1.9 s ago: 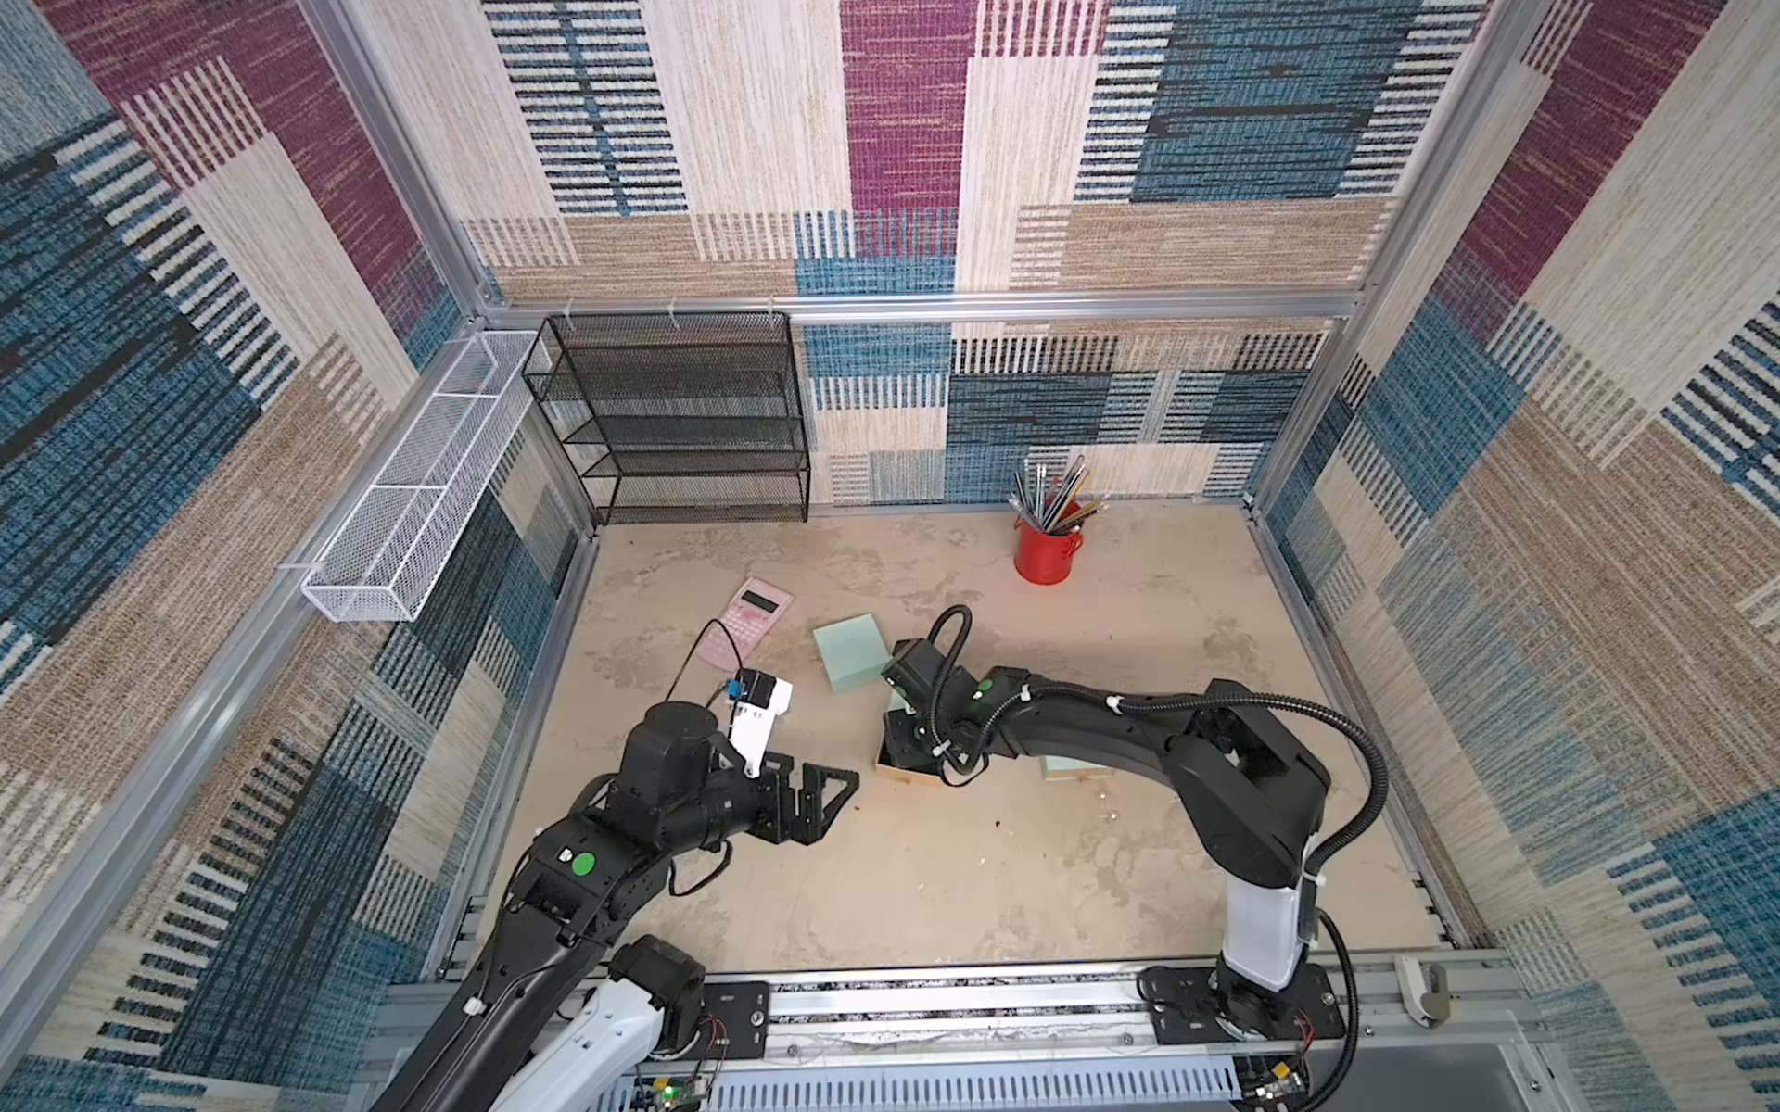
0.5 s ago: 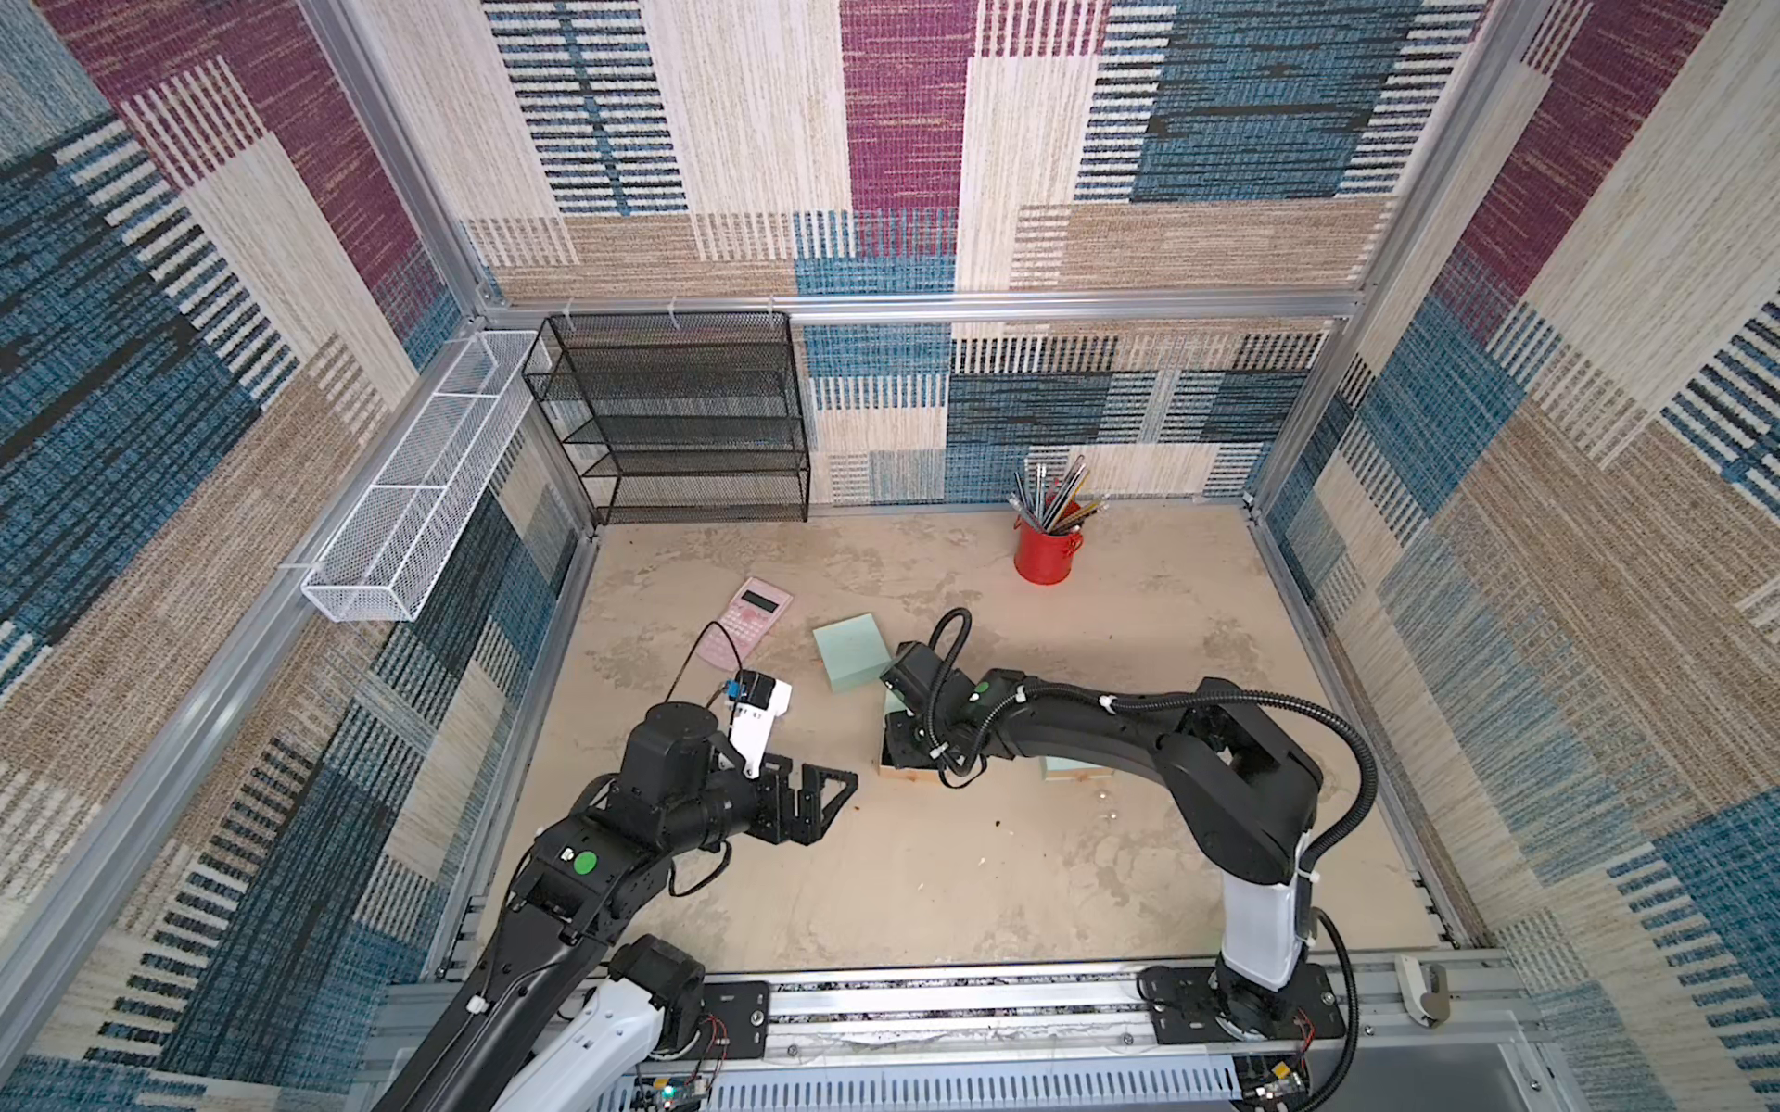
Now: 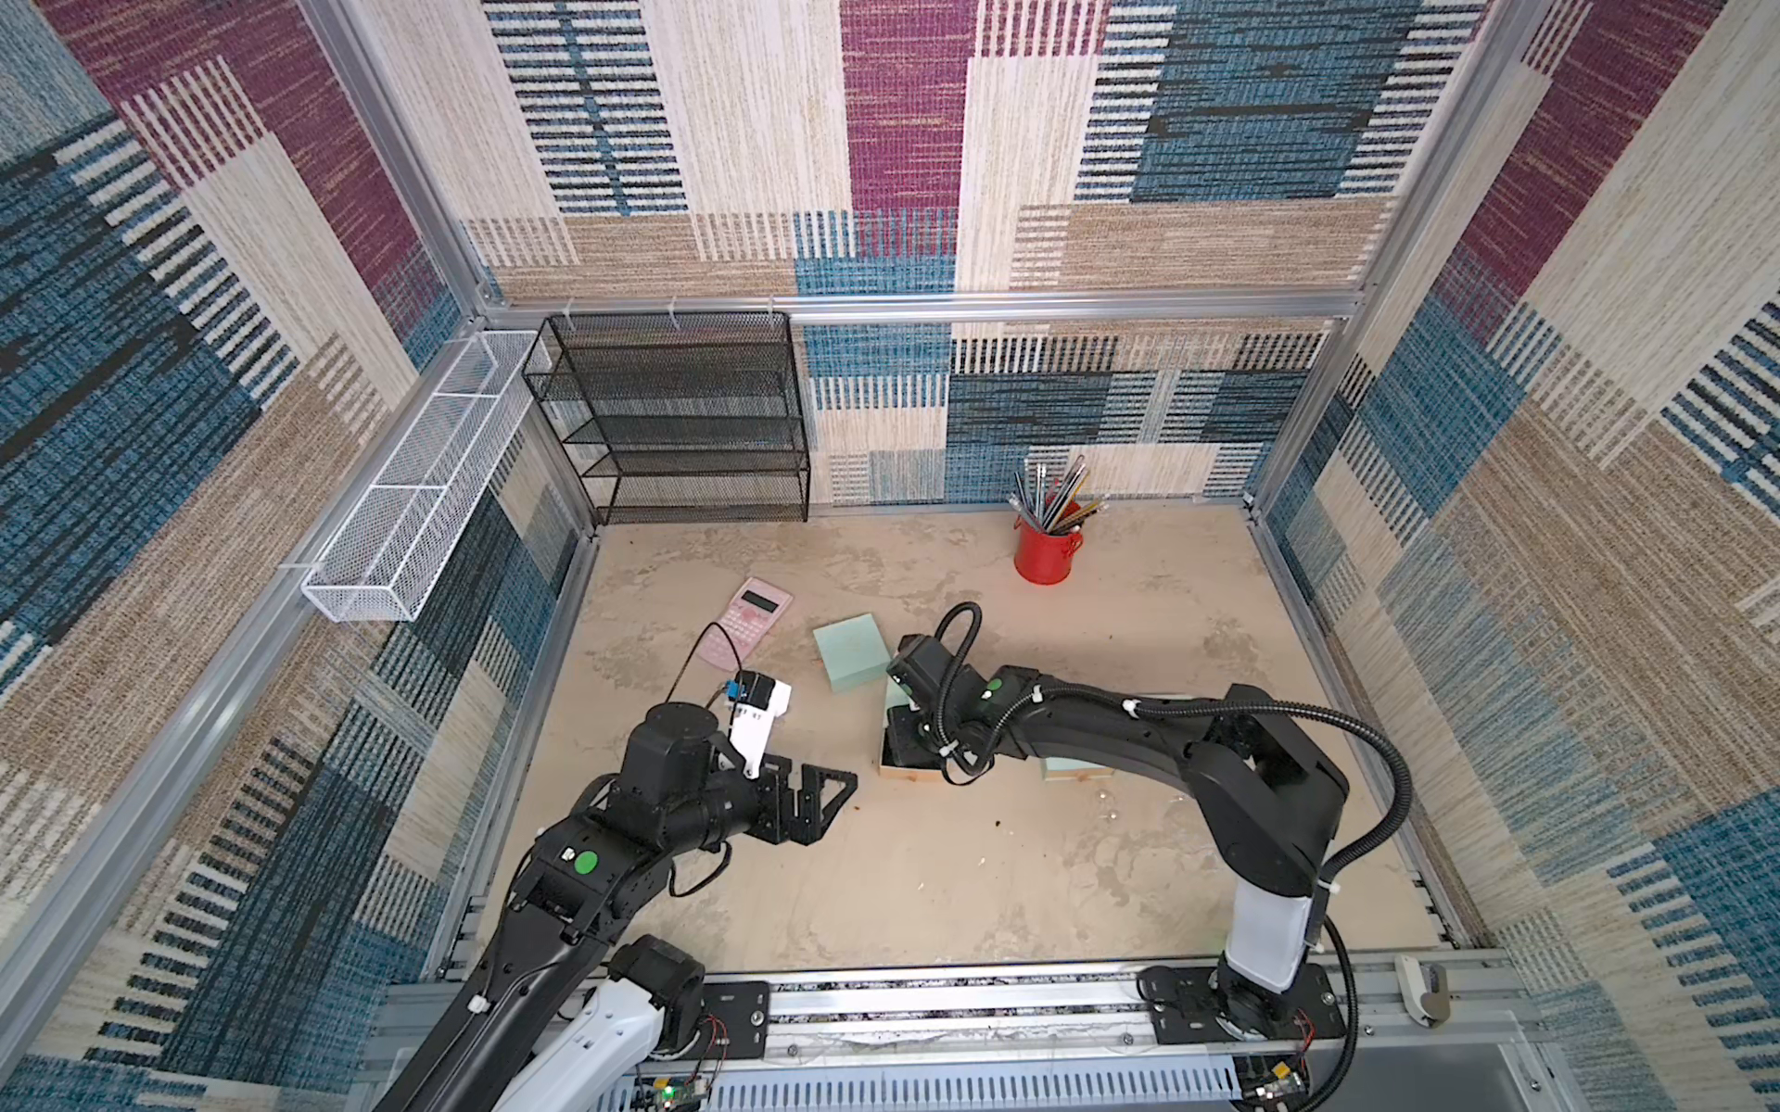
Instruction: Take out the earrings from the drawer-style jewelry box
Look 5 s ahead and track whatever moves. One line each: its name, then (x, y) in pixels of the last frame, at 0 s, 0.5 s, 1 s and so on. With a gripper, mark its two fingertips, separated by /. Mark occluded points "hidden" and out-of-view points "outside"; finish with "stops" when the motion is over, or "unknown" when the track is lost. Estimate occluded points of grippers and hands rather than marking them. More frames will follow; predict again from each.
robot's right gripper: (899, 738)/(903, 737) (951, 762)/(956, 761) (1011, 810)/(1016, 810) (1017, 815)/(1021, 815) (1019, 810)/(1026, 810) (1013, 806)/(1025, 807) (1015, 802)/(1029, 803) (972, 737)/(989, 737) (922, 745)/(938, 742) stops

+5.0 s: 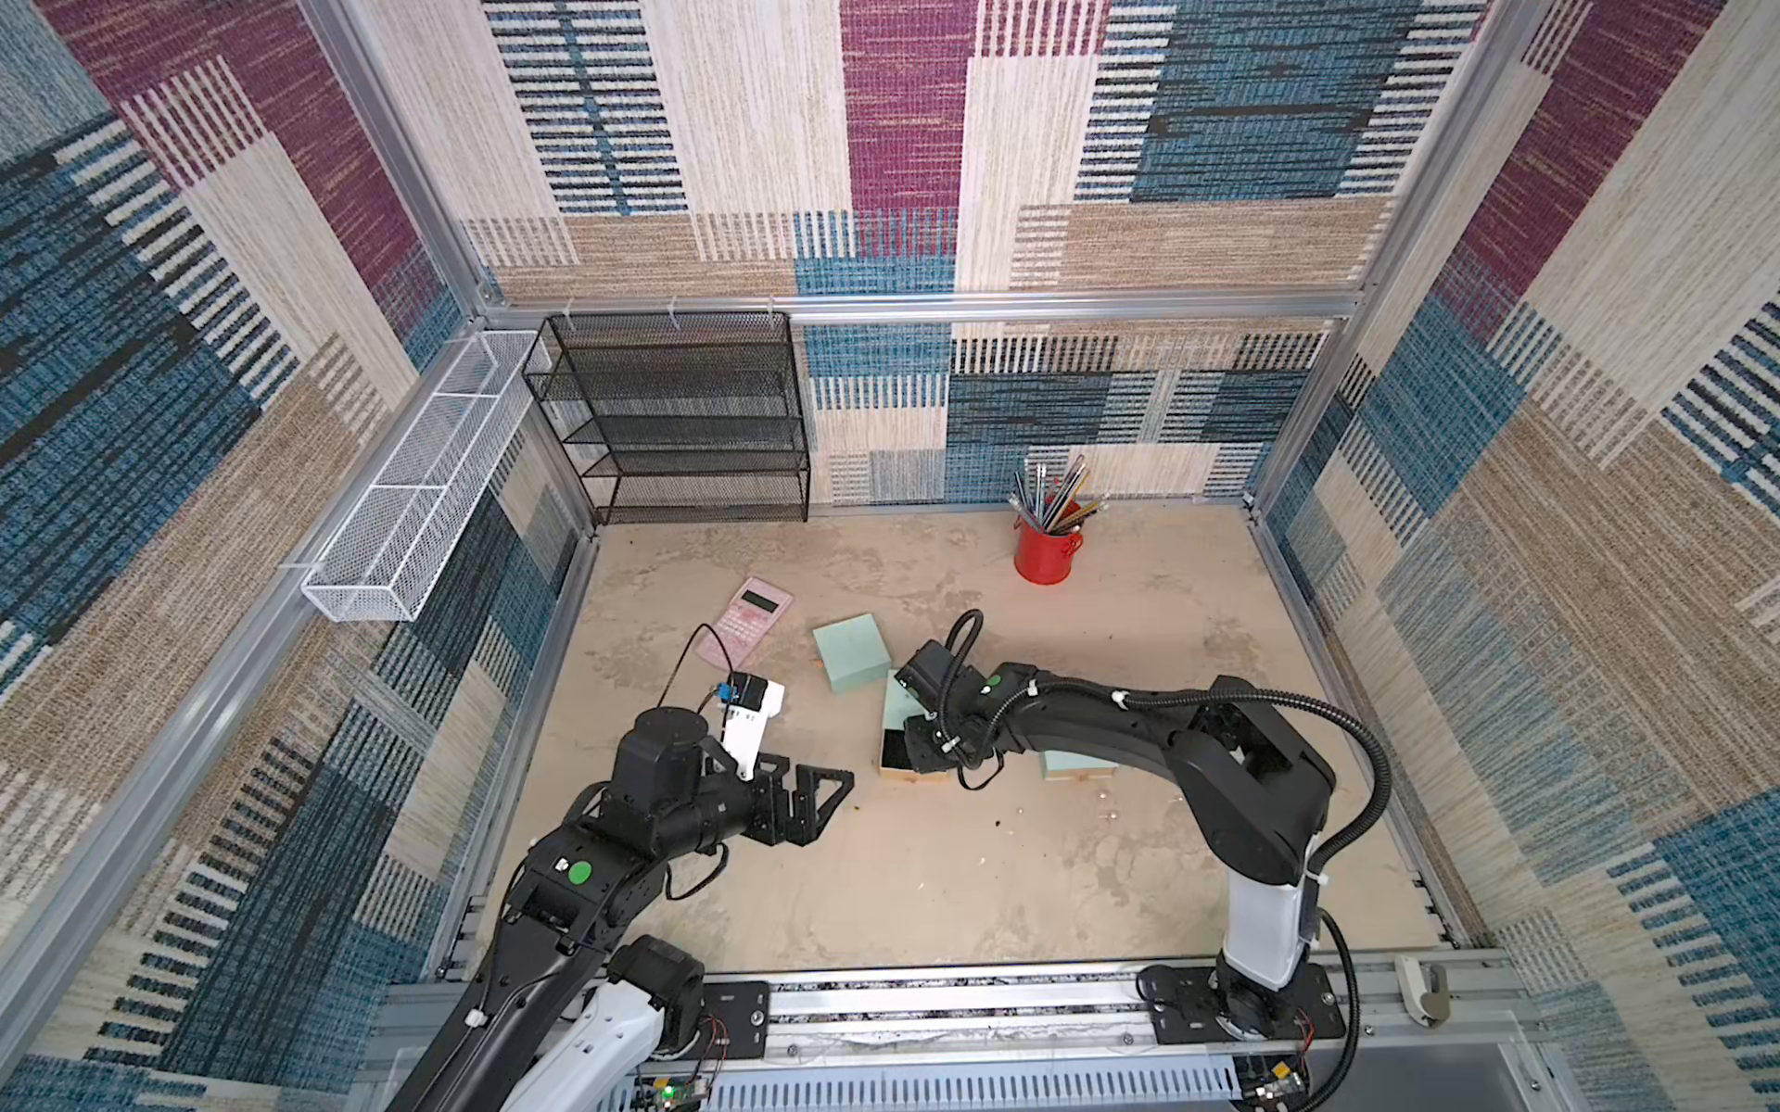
robot's right gripper: (920, 753)/(933, 751) (922, 750)/(929, 749) (920, 747)/(927, 746) (917, 742)/(923, 741) (920, 732)/(926, 732) (968, 771)/(976, 770) (1006, 812)/(1014, 812) stops

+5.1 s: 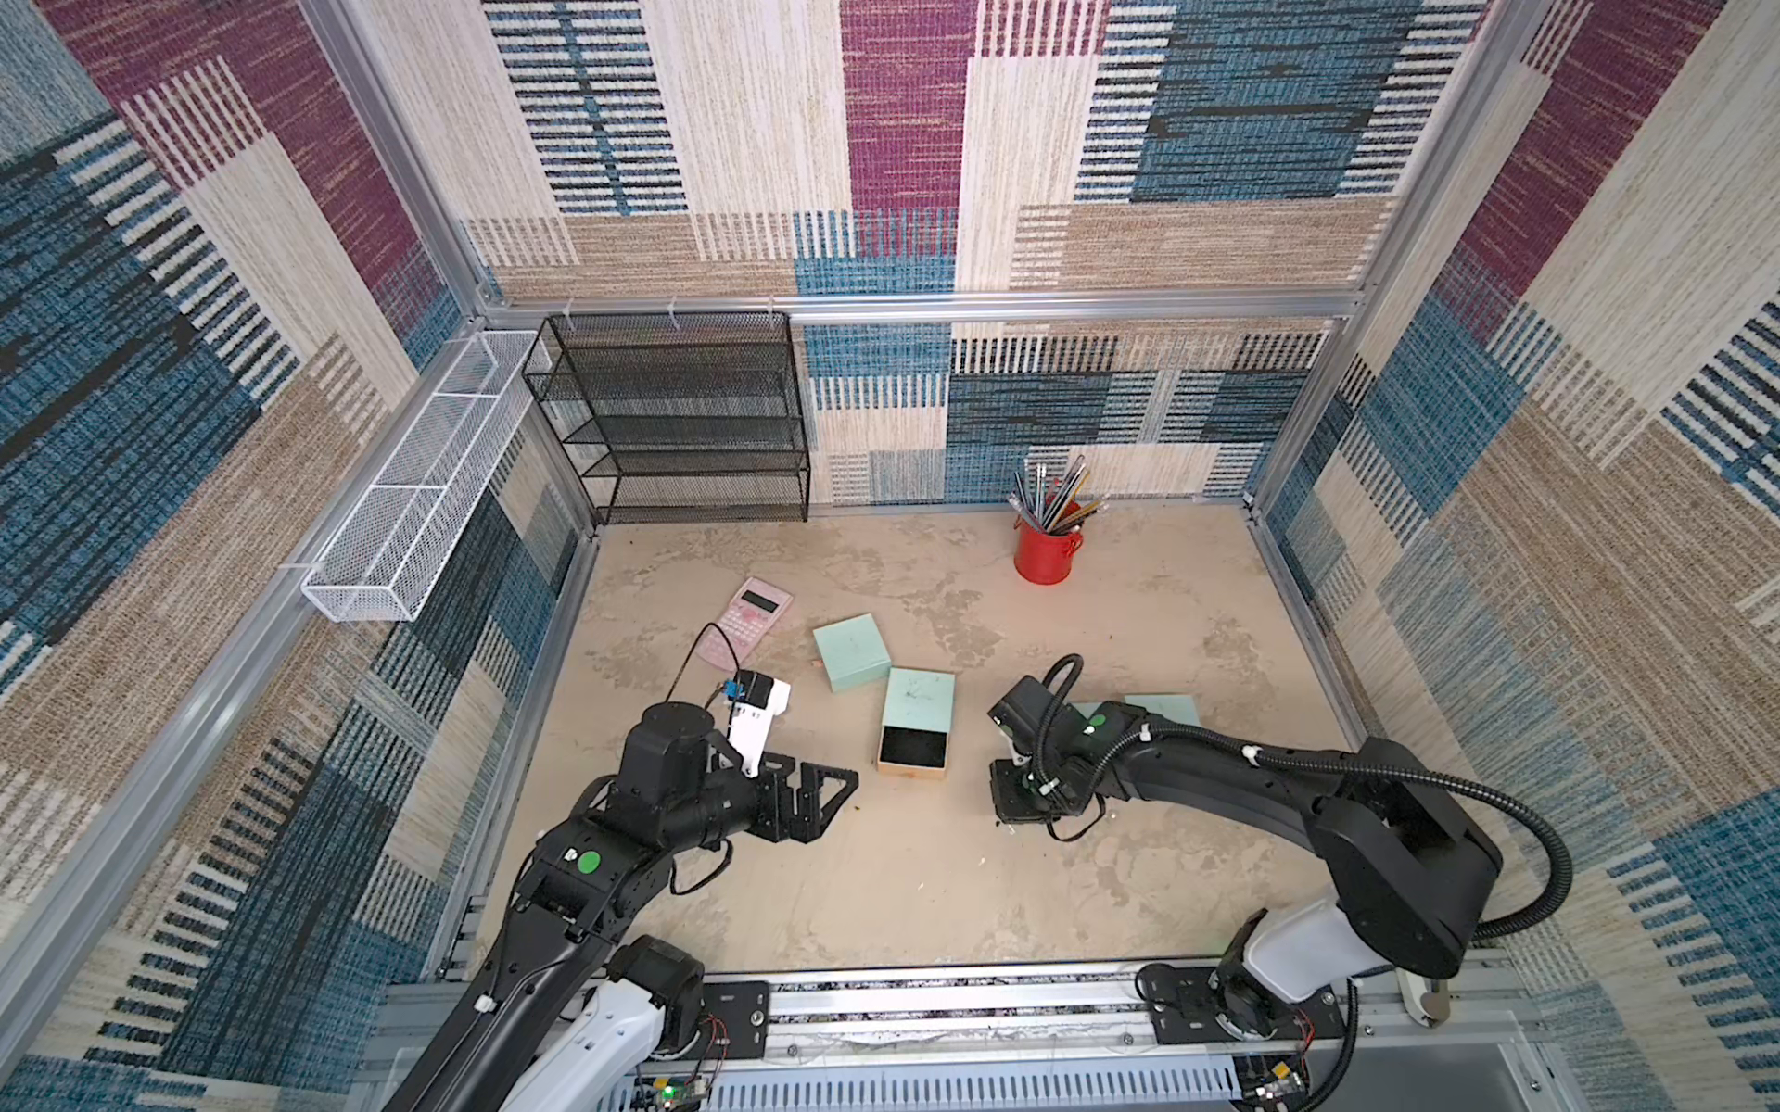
robot's left gripper: (796, 763)/(855, 778) (796, 763)/(856, 777) (792, 762)/(853, 768) (843, 813)/(866, 800) (881, 787)/(882, 785) (893, 769)/(894, 768) (907, 749)/(908, 748) (920, 738)/(921, 737) (918, 735)/(919, 734) (893, 712)/(897, 709) (868, 696)/(901, 682)
robot's right gripper: (997, 810)/(1010, 810) (987, 789)/(999, 789) (962, 728)/(985, 729) (921, 642)/(971, 648) (896, 639)/(940, 644) (888, 653)/(928, 660) (887, 658)/(924, 665) (886, 660)/(923, 667) (882, 660)/(919, 667) (892, 613)/(935, 620) (950, 683)/(992, 693)

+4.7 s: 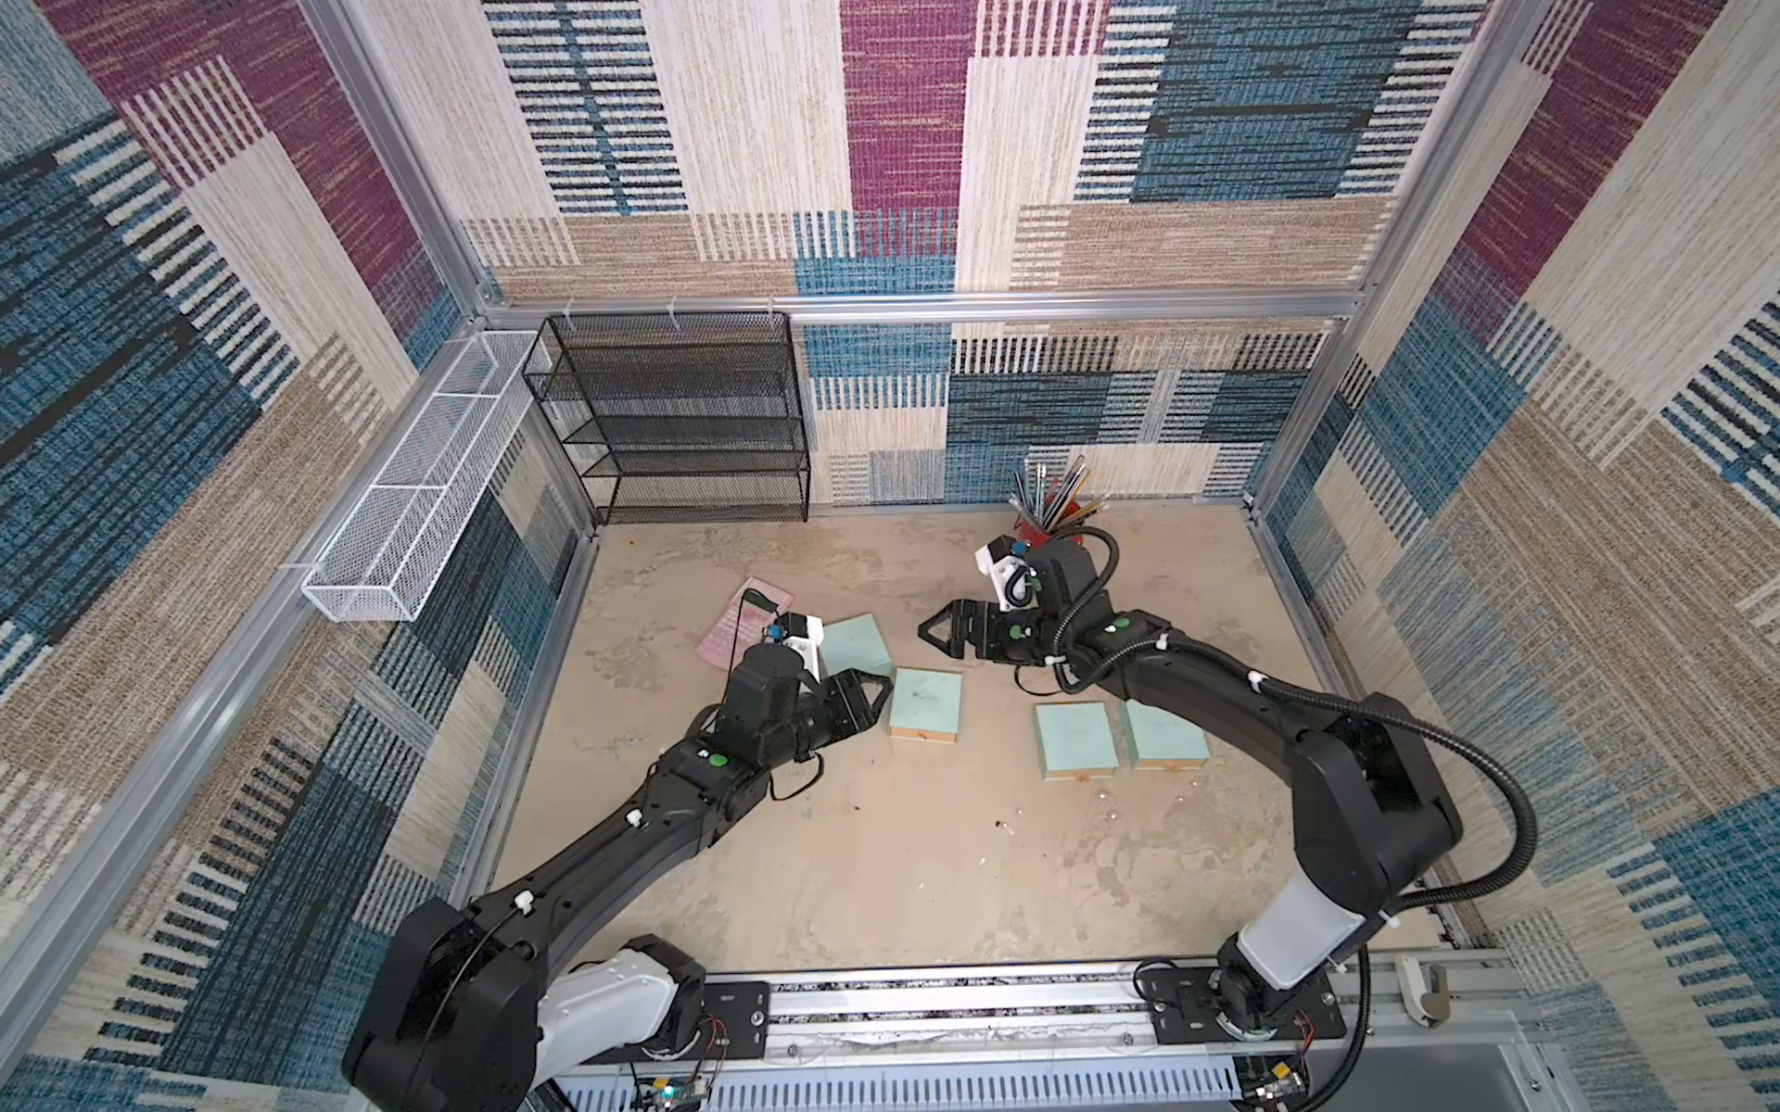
mint green drawer-style jewelry box: (926, 706) (930, 708) (934, 710) (937, 712) (954, 729) (970, 743) (979, 745) stops
robot's left gripper: (863, 694)/(890, 683) (870, 689)/(899, 677) (894, 694)/(919, 682) (903, 707)/(927, 696) (919, 728)/(941, 718) (934, 741)/(956, 731) stops
robot's right gripper: (920, 631)/(968, 638) (944, 681)/(980, 691) (938, 686)/(968, 695) (937, 692)/(969, 702) (948, 705)/(983, 715) (962, 724)/(999, 735) (971, 727)/(1011, 739) (981, 725)/(1022, 737) stops

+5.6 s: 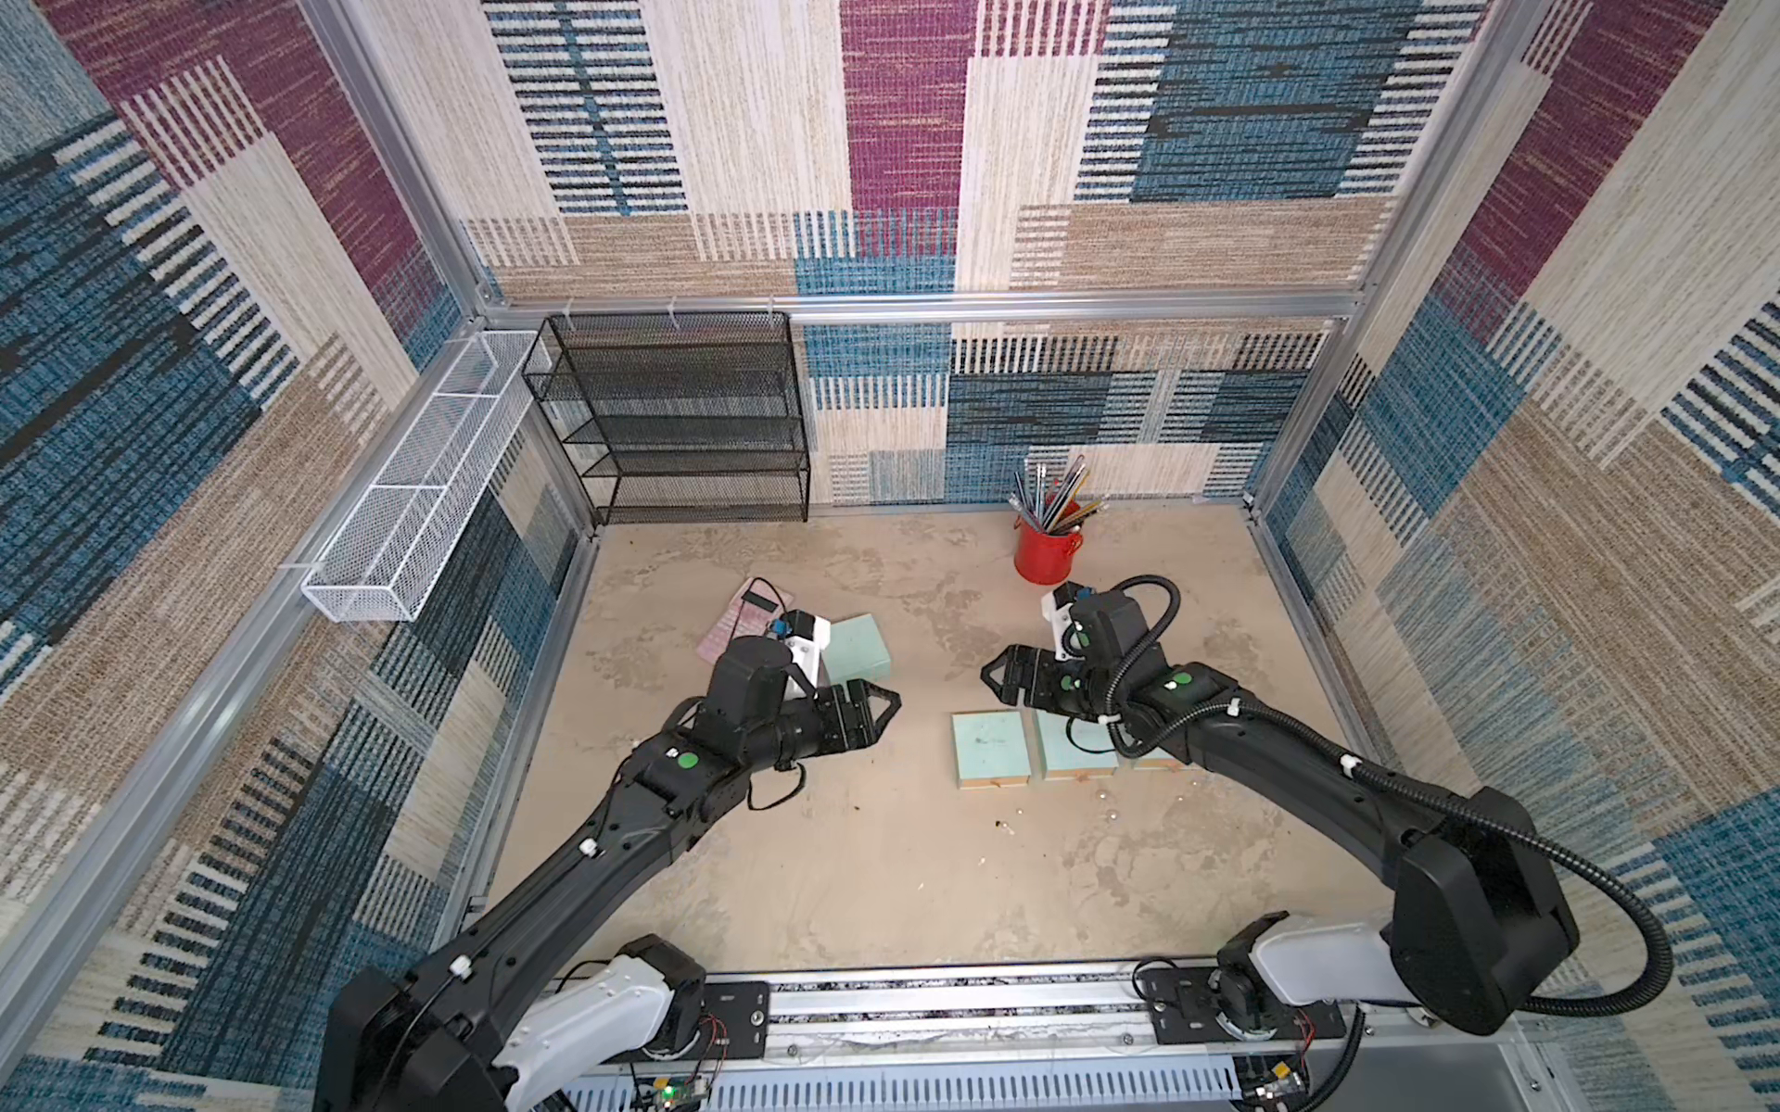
mint green drawer-style jewelry box: (851, 653) (851, 653) (851, 653) (850, 653) (849, 664) (850, 683) (846, 688) (840, 707) (832, 757) (822, 794) (820, 795)
robot's left gripper: (853, 709)/(898, 700) (792, 642)/(852, 620) (814, 581)/(857, 569) (828, 604)/(866, 593) (828, 632)/(859, 620) (808, 674)/(837, 656) (804, 688)/(832, 669) (810, 706)/(836, 686) (793, 782)/(820, 760) (774, 817)/(808, 787) (786, 789)/(815, 766)
robot's right gripper: (983, 673)/(1034, 684) (917, 638)/(963, 646) (867, 676)/(898, 682) (857, 663)/(886, 673) (863, 639)/(887, 649) (852, 648)/(878, 655) (859, 660)/(886, 666) (840, 674)/(864, 677) (825, 750)/(852, 749) (810, 743)/(842, 742) (837, 819)/(863, 814)

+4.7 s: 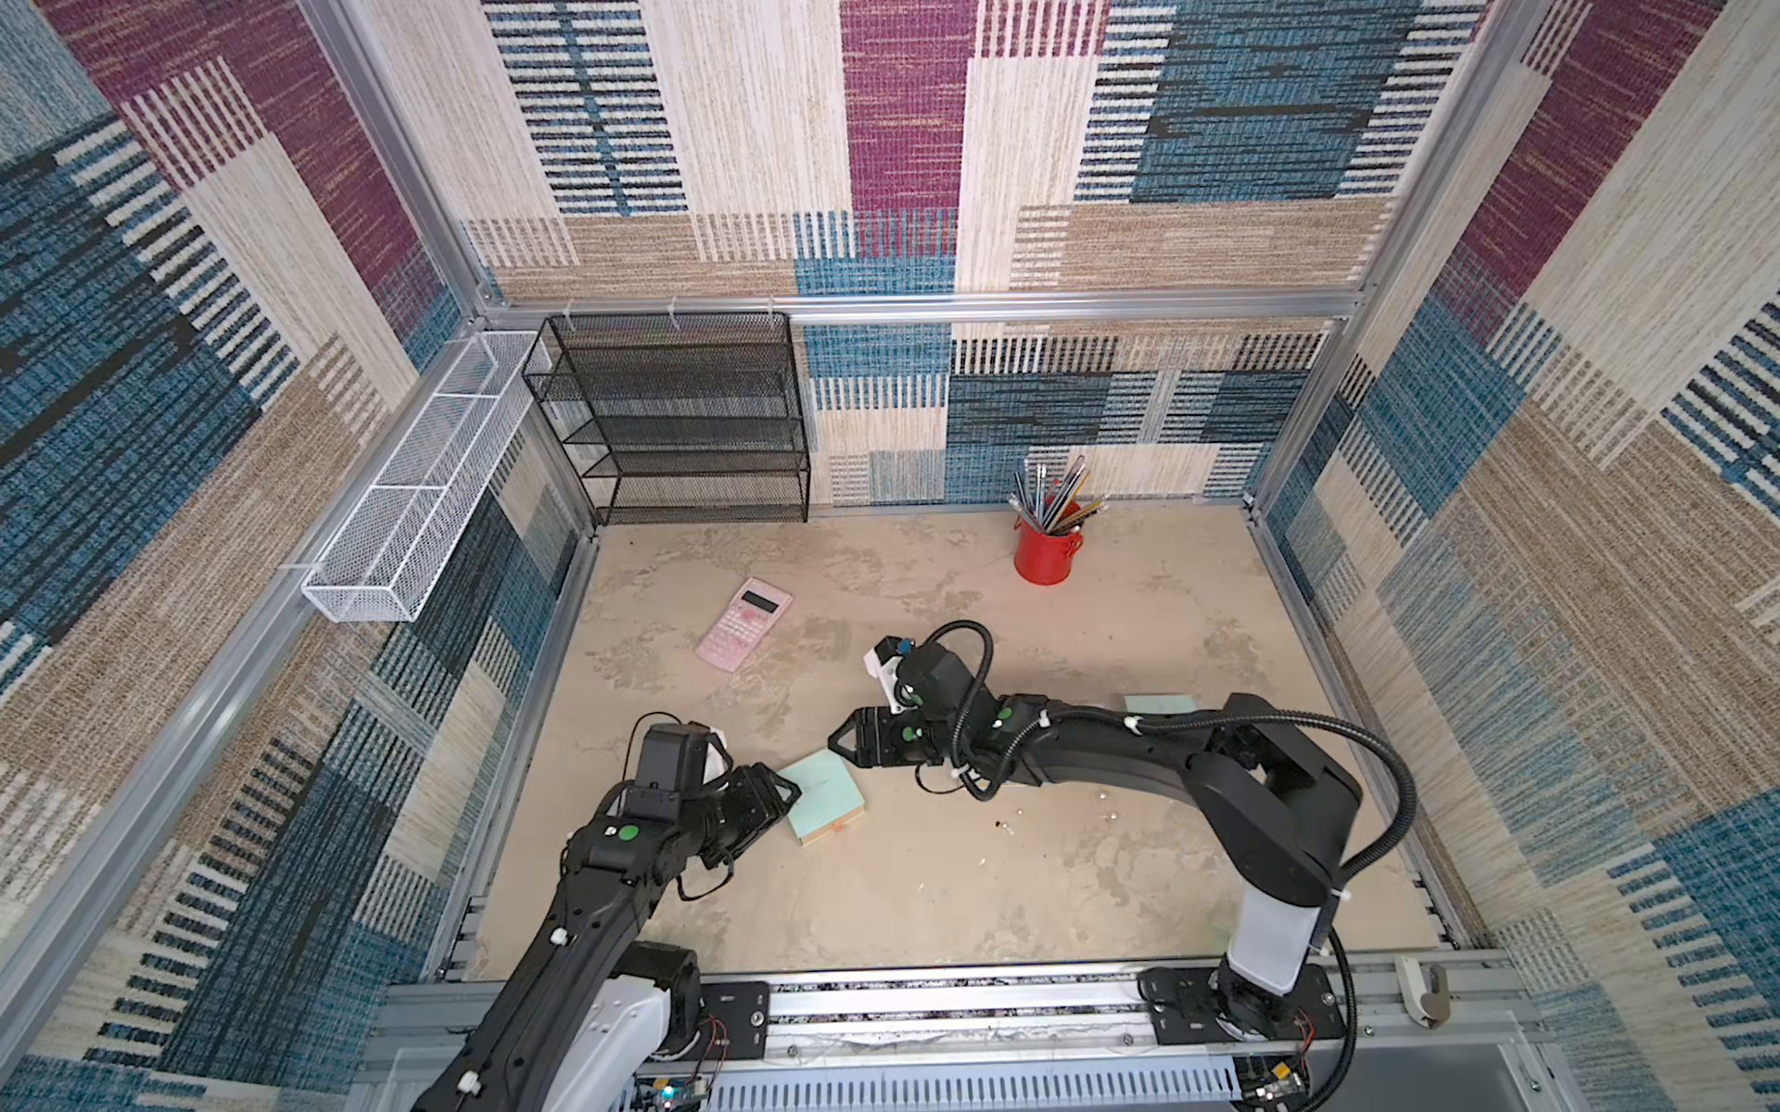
robot's left gripper: (767, 817)/(798, 789) (802, 779)/(829, 756) (804, 769)/(830, 748) (804, 765)/(830, 744) (794, 769)/(822, 749) (798, 782)/(824, 763) (823, 784)/(829, 780) (806, 786)/(808, 785) (783, 796)/(785, 795) stops
robot's right gripper: (829, 744)/(861, 742) (838, 839)/(859, 836) (834, 832)/(852, 832) (830, 822)/(842, 822) (830, 825)/(832, 825) (843, 840)/(844, 840) (853, 836)/(854, 836) (834, 812)/(835, 812) (823, 823)/(824, 823) (834, 827)/(835, 827) (853, 833)/(854, 833)

